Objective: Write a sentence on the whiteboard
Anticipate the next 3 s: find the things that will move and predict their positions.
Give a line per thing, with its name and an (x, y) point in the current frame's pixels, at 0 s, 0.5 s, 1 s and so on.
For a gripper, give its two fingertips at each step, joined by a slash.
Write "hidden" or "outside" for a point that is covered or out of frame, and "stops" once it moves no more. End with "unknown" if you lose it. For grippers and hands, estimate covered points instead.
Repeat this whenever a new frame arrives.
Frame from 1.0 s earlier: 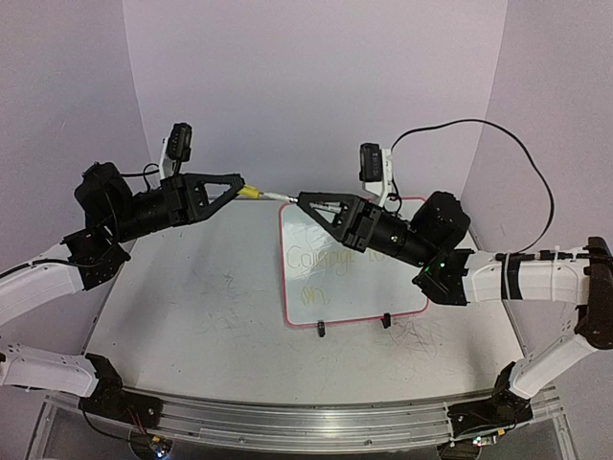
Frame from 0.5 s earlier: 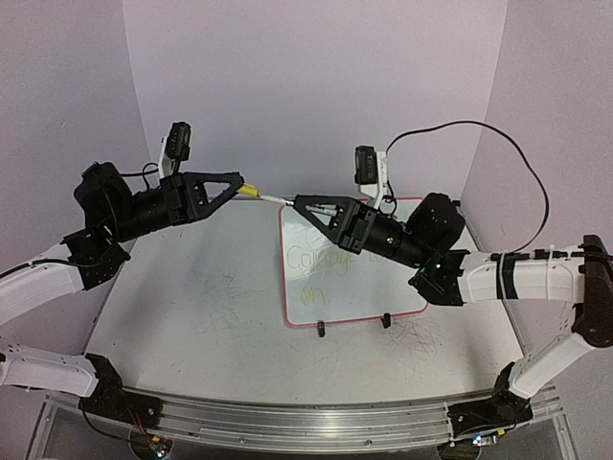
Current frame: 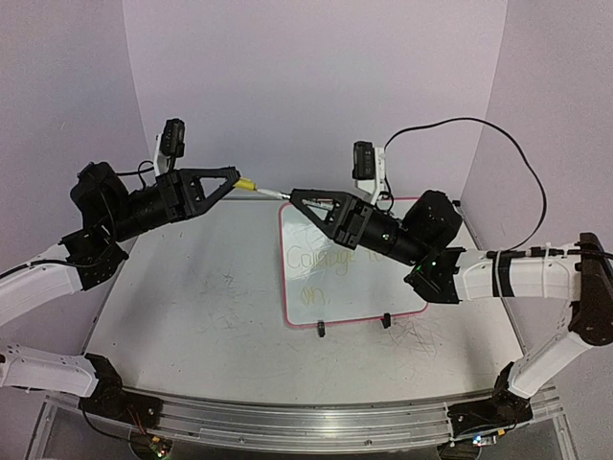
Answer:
white marker pen: (296, 198) (278, 182) (260, 165) (267, 205) (236, 236) (225, 313) (202, 335)
yellow marker cap: (244, 183) (232, 168) (220, 153) (237, 194) (208, 225) (208, 293) (211, 310)
left gripper: (237, 178)/(239, 172) (225, 163)/(226, 158) (213, 149)/(214, 143) (232, 188)/(233, 182) (203, 221)/(205, 217) (204, 288)/(209, 283) (201, 297)/(212, 291)
right gripper: (289, 199)/(292, 193) (265, 181)/(269, 174) (241, 162)/(245, 156) (255, 219)/(271, 211) (298, 258)/(320, 248) (358, 233)/(391, 221) (378, 229)/(413, 219)

